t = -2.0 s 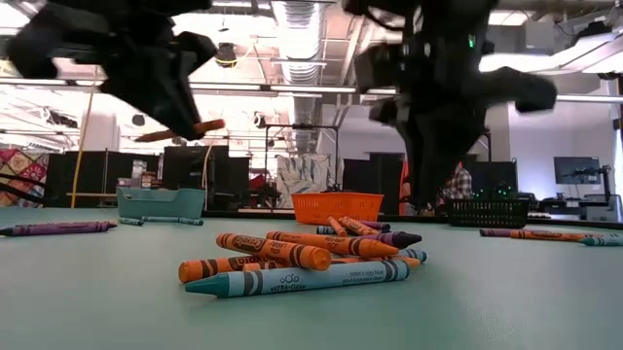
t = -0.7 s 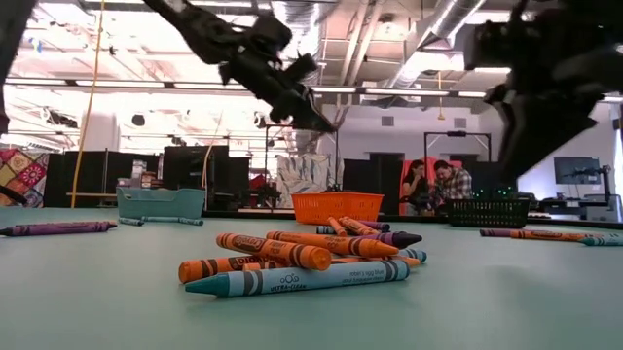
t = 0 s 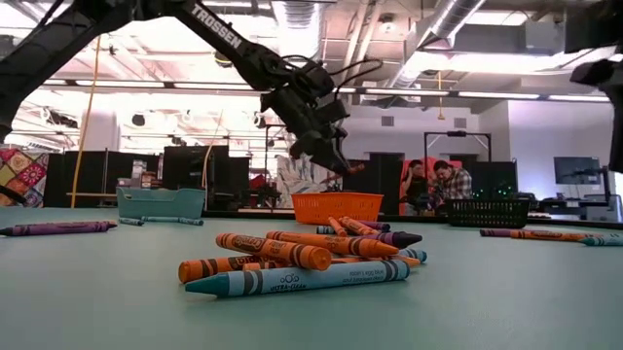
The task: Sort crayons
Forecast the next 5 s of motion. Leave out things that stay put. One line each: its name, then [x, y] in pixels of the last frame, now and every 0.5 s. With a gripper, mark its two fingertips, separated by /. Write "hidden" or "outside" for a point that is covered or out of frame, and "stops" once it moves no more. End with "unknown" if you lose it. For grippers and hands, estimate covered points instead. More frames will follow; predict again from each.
teal crayon: [613, 241] [613, 241] [613, 241] [613, 241] [608, 242] [603, 234] hidden hidden hidden [427, 5] [419, 24]
teal crayon: [190, 222] [190, 222] [190, 222] [190, 222] [189, 222] [177, 221] [175, 221] [179, 221] stops
robot's left gripper: [352, 175]/[351, 175] [347, 179]/[346, 179] [318, 168]/[310, 167] [311, 126]/[295, 121] [304, 114]/[281, 106] [304, 120]/[283, 115] [371, 99]/[354, 96] [434, 40]/[436, 36] [437, 2]/outside [437, 1]/outside [433, 33]/[433, 33]
robot's right gripper: outside/[615, 168] outside outside outside/[613, 231] [616, 260]/[604, 256] [609, 242]/[608, 241] [520, 143]/[520, 143] outside outside outside outside

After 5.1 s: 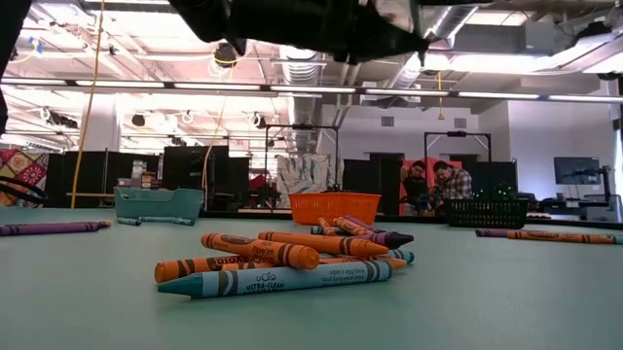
teal crayon: [418, 27] [290, 121] [219, 140] [176, 164] hidden hidden hidden hidden hidden hidden hidden
teal crayon: [129, 222] [129, 222] [129, 222] [129, 222] [129, 222] [129, 222] [129, 222] [129, 222] [147, 213] [175, 186] [173, 181]
robot's left gripper: [427, 44]/[428, 44] [295, 126]/[295, 126] [200, 151]/[200, 151] [160, 168]/[160, 168] [150, 185]/[149, 186] [149, 181]/[144, 180] [129, 213]/[119, 214] [123, 226]/[117, 226] [136, 218]/[136, 218] [172, 184]/[172, 184] [164, 181]/[163, 181]
robot's right gripper: outside/[418, 1] [433, 44]/[432, 45] [442, 51]/[438, 53] [443, 51]/[439, 54] [451, 44]/[445, 49] [452, 49]/[447, 53] [456, 54]/[450, 58] [451, 56]/[446, 60] stops

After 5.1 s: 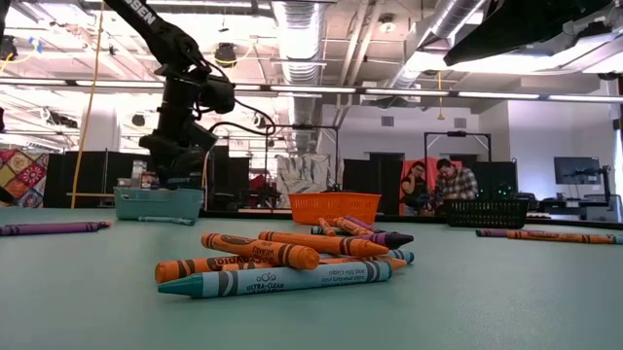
teal crayon: [182, 222] [182, 222] [182, 222] [182, 222] [182, 222] [184, 218] [188, 209] [193, 199] [188, 177] [174, 180] [171, 181]
robot's left gripper: [164, 182]/[163, 182] [172, 181]/[168, 184] [191, 182]/[184, 184] [187, 194]/[179, 195] [194, 209]/[186, 211] [184, 230]/[178, 231] [193, 218]/[193, 218] [199, 202]/[199, 202] [196, 179]/[196, 179] [173, 181]/[173, 181] [175, 183]/[174, 183]
robot's right gripper: [451, 57]/[446, 61] [451, 57]/[446, 61] [449, 60]/[445, 64] [450, 60]/[445, 64] [450, 60]/[445, 64] [450, 60]/[445, 64] [447, 62]/[443, 66] [450, 67]/[445, 70] [466, 94]/[462, 95] [516, 149]/[514, 146] [534, 160]/[530, 158]

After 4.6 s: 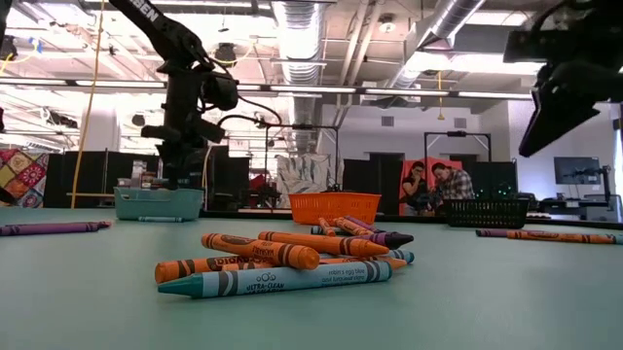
robot's left gripper: [174, 182]/[174, 182] [175, 183]/[174, 183] [175, 183]/[174, 183] [174, 182]/[172, 183] [176, 179]/[173, 181] [195, 146]/[193, 148] [208, 116]/[206, 118] [224, 107]/[222, 108] [227, 104]/[224, 104] [233, 99]/[230, 99] [244, 90]/[241, 90]
robot's right gripper: [523, 154]/[521, 150] [538, 157]/[533, 157] outside outside outside outside outside outside outside outside outside

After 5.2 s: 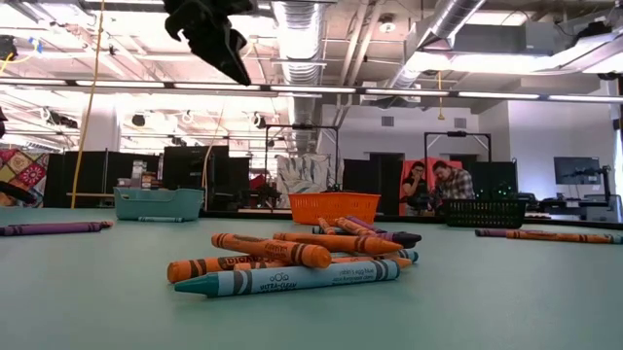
orange crayon: hidden hidden [496, 102] [401, 110] [340, 143] hidden hidden hidden hidden hidden hidden
orange crayon: [338, 243] [362, 243] [376, 242] [424, 243] [465, 240] [489, 238] [506, 236] [514, 235] stops
purple crayon: [373, 241] [395, 241] [438, 251] [485, 245] [524, 242] [540, 239] [550, 238] stops
robot's left gripper: [250, 83]/[246, 82] [268, 111]/[262, 110] [286, 185]/[277, 188] [268, 202]/[257, 206] [257, 211]/[246, 218] [254, 210]/[243, 217] [253, 211]/[241, 218] [240, 199]/[231, 208] [200, 180]/[192, 185] [197, 189]/[188, 192] [194, 208]/[185, 209]
robot's right gripper: outside outside [483, 98]/[483, 98] [382, 98]/[382, 98] [335, 142]/[336, 142] [330, 181]/[333, 182] [334, 152]/[340, 155] [383, 131]/[385, 135] [427, 122]/[423, 126] [439, 108]/[433, 112] [443, 103]/[437, 106]

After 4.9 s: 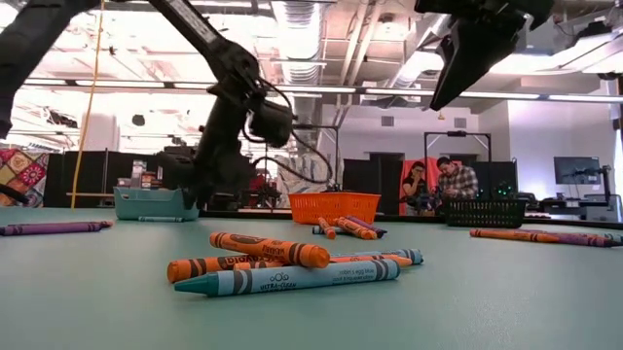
teal crayon: [161, 219] [161, 219] [157, 219] [157, 219] [154, 219] [165, 218] [153, 220] [137, 223] [133, 224] [130, 224] [135, 220]
robot's left gripper: [194, 207]/[184, 208] [186, 216]/[177, 216] [174, 211]/[166, 210] [160, 215]/[151, 214] [158, 223]/[157, 223] [156, 219]/[156, 219] [174, 171]/[174, 171] [142, 194]/[130, 194] [147, 202]/[133, 206] [140, 222]/[126, 227] [137, 230]/[135, 231]
robot's right gripper: [441, 104]/[435, 108] [447, 99]/[439, 101] [446, 98]/[439, 100] [453, 97]/[444, 100] [464, 129]/[455, 129] [464, 129]/[455, 129] [464, 129]/[455, 129] [479, 128]/[468, 128] [475, 128]/[464, 128] [467, 129]/[458, 128] [464, 127]/[455, 127]

